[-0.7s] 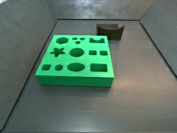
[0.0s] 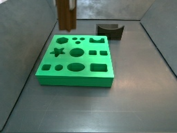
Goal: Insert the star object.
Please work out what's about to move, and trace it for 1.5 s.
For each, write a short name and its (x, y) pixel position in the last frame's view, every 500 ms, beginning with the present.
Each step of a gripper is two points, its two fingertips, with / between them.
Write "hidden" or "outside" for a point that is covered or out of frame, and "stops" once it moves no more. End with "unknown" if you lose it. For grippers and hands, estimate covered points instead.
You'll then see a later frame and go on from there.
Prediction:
brown star-shaped peg: (67, 11) (59, 31) (53, 37) (55, 41)
robot gripper: (72, 10)/(58, 6) (63, 33)/(52, 28) (56, 39)/(48, 33) (57, 43)/(50, 37)

